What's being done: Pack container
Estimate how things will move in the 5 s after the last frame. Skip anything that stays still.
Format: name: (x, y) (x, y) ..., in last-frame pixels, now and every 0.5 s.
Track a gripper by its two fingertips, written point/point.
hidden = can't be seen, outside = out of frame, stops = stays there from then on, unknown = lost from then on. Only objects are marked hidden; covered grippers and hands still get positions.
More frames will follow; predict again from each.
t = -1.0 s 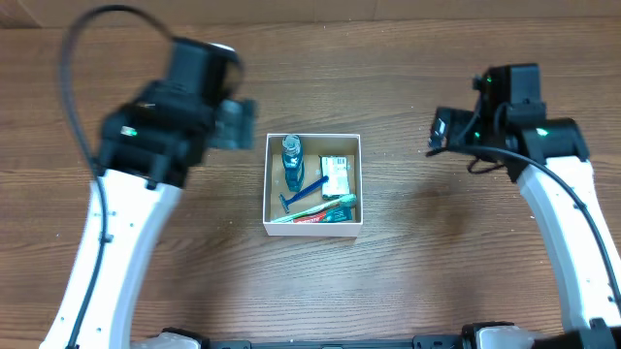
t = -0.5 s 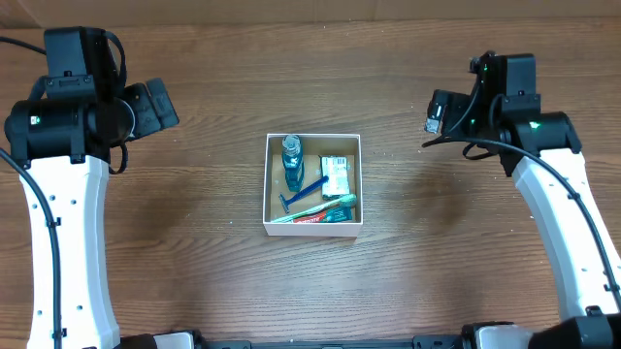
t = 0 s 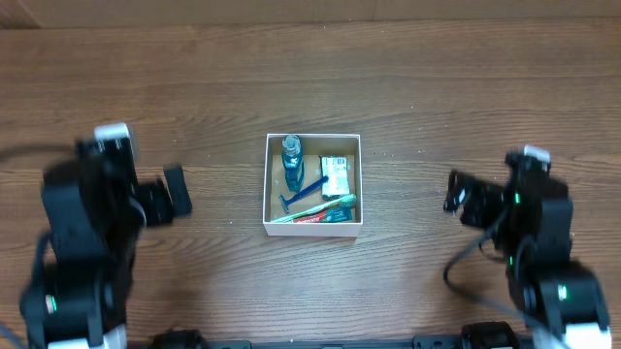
robot's left gripper: (119, 182)/(180, 171) (136, 239)/(193, 227) (136, 239)/(193, 228) (137, 240)/(194, 228) (137, 240)/(194, 228) (137, 240)/(194, 228) (136, 241)/(193, 229) (154, 206)/(208, 202) (160, 206)/(213, 205) stops
robot's right gripper: (453, 177)/(504, 191) (460, 203)/(510, 219) (460, 206)/(510, 222) (445, 204)/(495, 200) (434, 199)/(483, 193) stops

